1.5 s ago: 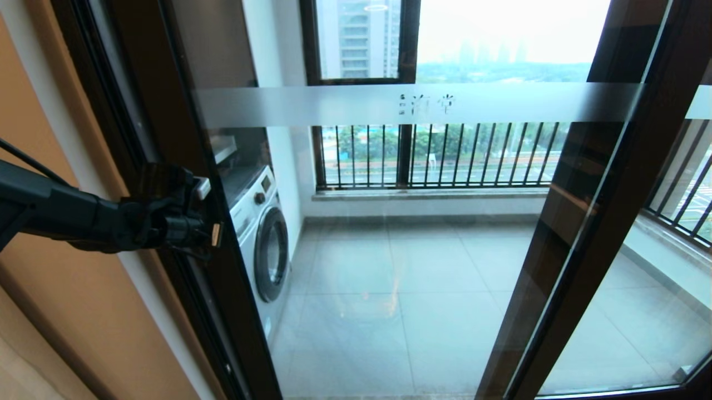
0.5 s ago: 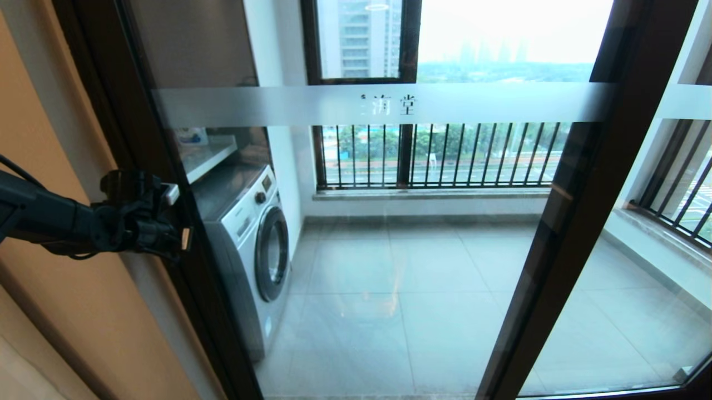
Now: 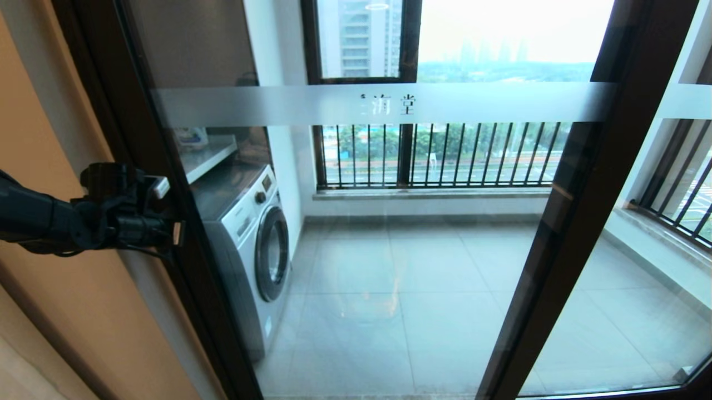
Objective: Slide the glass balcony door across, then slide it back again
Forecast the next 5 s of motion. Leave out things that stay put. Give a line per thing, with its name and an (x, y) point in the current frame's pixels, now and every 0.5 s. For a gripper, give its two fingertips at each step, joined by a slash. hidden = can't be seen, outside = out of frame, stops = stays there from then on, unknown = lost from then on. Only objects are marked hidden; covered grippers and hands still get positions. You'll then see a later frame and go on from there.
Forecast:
left gripper: (187, 231)/(187, 237) (156, 243)/(156, 248) (125, 254)/(125, 259) (117, 264)/(117, 268) (132, 267)/(132, 271) (150, 265)/(150, 270) (158, 264)/(158, 268) (164, 261)/(164, 266) (170, 259)/(170, 263) (176, 256)/(176, 261) (187, 250)/(187, 254)

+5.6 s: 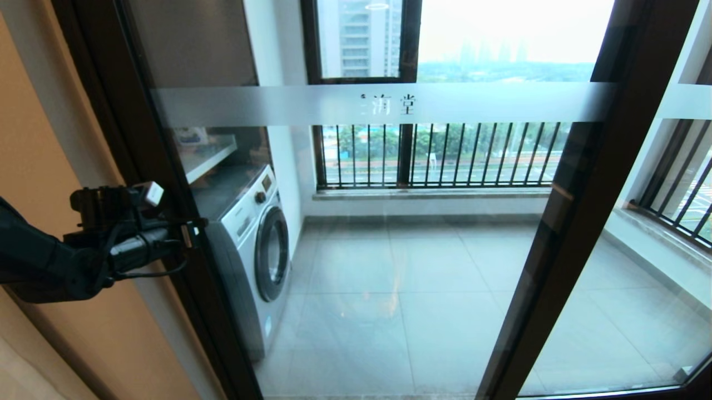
left gripper: (201, 229)/(201, 233) (186, 251)/(186, 256) (147, 251)/(147, 256) (130, 209)/(131, 214) (170, 195)/(170, 200) (195, 206)/(195, 211) (205, 225)/(205, 229) (204, 244)/(204, 248) (199, 247)/(199, 251) (191, 250)/(191, 254) (184, 254)/(184, 259)

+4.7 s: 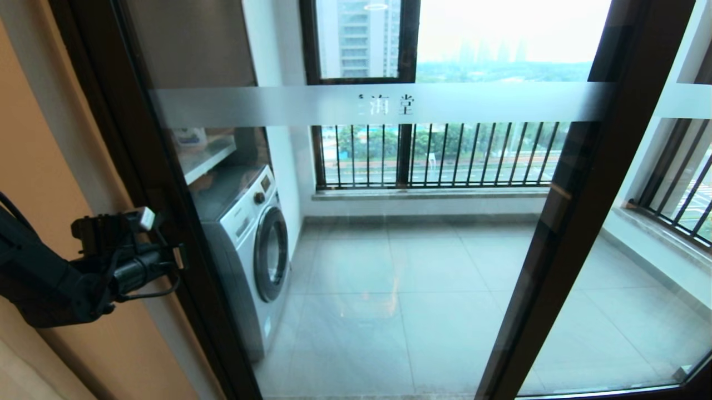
dark-framed sliding glass door: (378, 180) (378, 180) (378, 180) (378, 180) (378, 180) (378, 180) (379, 180) (381, 181) (383, 181) (385, 181) (396, 181)
left gripper: (187, 252)/(187, 257) (181, 256)/(181, 261) (179, 256)/(179, 260) (187, 243)/(187, 248) (158, 212)/(158, 217) (148, 215)/(148, 219) (146, 218)/(146, 222) (155, 220)/(155, 224) (163, 222)/(163, 227) (169, 223)/(169, 228) (179, 223)/(179, 228)

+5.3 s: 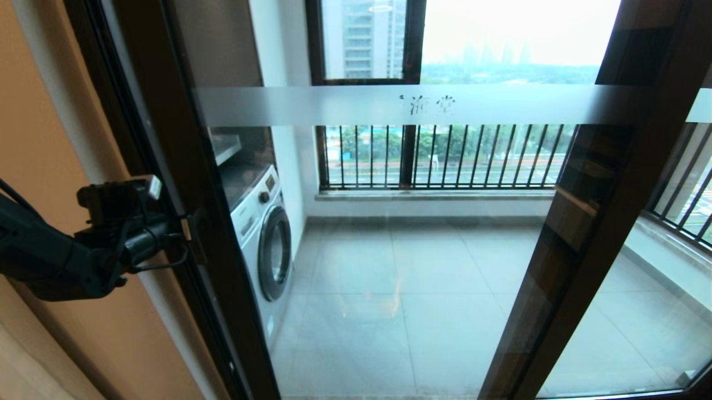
dark-framed sliding glass door: (415, 182) (448, 184) (471, 186) (490, 188) (500, 190) (504, 190) (517, 193) (534, 197) (549, 201) (557, 202) (558, 202)
left gripper: (196, 223)/(196, 228) (220, 221)/(220, 226) (247, 210)/(247, 214) (274, 195)/(274, 200) (304, 186)/(304, 190) (318, 182)/(318, 187) (339, 177)/(339, 181) (371, 177)/(371, 181) (398, 187)/(398, 192) (389, 193)/(389, 198) (315, 191)/(315, 197)

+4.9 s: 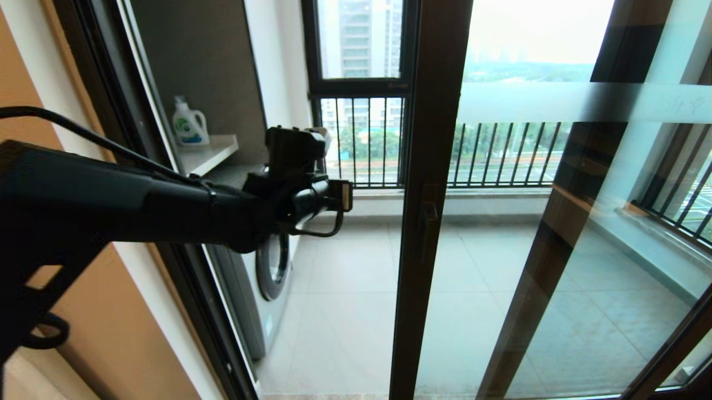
left gripper: (356, 191)/(356, 197) (202, 192)/(203, 198) outside outside outside outside outside outside outside outside outside

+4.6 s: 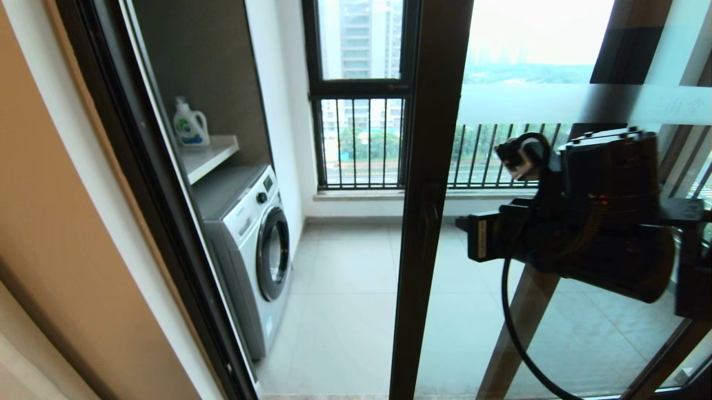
dark-framed sliding glass door: (558, 202) (558, 202) (558, 202) (559, 202) (559, 202) (560, 203) (565, 204) (577, 207) (595, 213) (611, 217) (620, 220)
right gripper: (456, 220)/(456, 226) (443, 216)/(443, 222) (430, 213)/(430, 218) (420, 211)/(420, 216) (414, 214)/(414, 219) (413, 216)/(413, 222) (422, 217)/(422, 222) (444, 213)/(444, 219) (480, 209)/(480, 214) (496, 203)/(496, 209) (495, 198)/(495, 204)

